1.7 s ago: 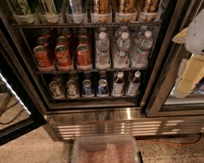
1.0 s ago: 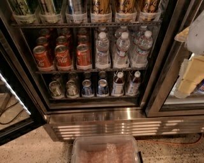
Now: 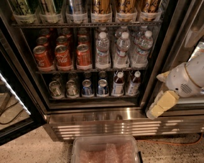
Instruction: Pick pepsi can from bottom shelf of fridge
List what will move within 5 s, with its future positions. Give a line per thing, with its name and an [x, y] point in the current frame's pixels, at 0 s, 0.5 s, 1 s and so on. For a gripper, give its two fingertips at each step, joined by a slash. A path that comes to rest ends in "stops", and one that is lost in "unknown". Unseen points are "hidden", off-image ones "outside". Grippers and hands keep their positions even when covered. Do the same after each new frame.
robot gripper: [149, 117]/[157, 77] [146, 117]/[154, 80] [135, 120]/[144, 88] [131, 121]/[140, 91] [127, 123]/[137, 92] [121, 120]/[138, 94] [116, 119]/[134, 96] [112, 119]/[129, 97] [109, 118]/[125, 99] [110, 110]/[125, 90] [110, 102]/[126, 81]

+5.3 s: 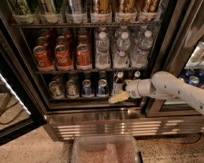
brown tea bottle with white cap: [118, 84] [118, 84] [118, 84] [117, 85] [115, 85] stops
robot gripper: [109, 102]/[125, 81] [111, 100]/[127, 80] [113, 98]/[129, 77] [113, 99]/[128, 77] [110, 104]/[122, 82] [108, 108]/[118, 86] [107, 110]/[119, 86] [110, 110]/[121, 90] [115, 114]/[126, 94] [109, 118]/[118, 96] [102, 117]/[109, 95]

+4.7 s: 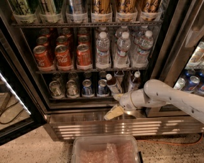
brown tea bottle with white cap: [114, 85] [114, 85] [115, 85] [118, 84] [122, 84] stops
robot gripper: [106, 118]/[114, 96] [100, 116]/[106, 94] [98, 112]/[105, 89] [99, 106]/[109, 83] [101, 102]/[113, 80] [100, 105]/[111, 84] [101, 104]/[110, 87] [101, 102]/[110, 88] [100, 104]/[110, 87] [99, 104]/[110, 86] [95, 101]/[107, 85]

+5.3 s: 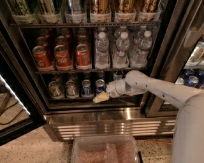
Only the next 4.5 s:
blue pepsi can: [100, 87] [100, 87] [100, 87] [100, 87] [100, 87] [100, 87] [100, 85] [100, 85] [102, 84] [104, 85]
robot gripper: [94, 101]/[106, 85] [94, 99]/[106, 85] [96, 94]/[105, 85] [97, 93]/[105, 85] [97, 93]/[105, 85] [97, 92]/[105, 84] [97, 90]/[106, 82] [96, 90]/[106, 81] [98, 89]/[107, 80] [100, 91]/[110, 81]

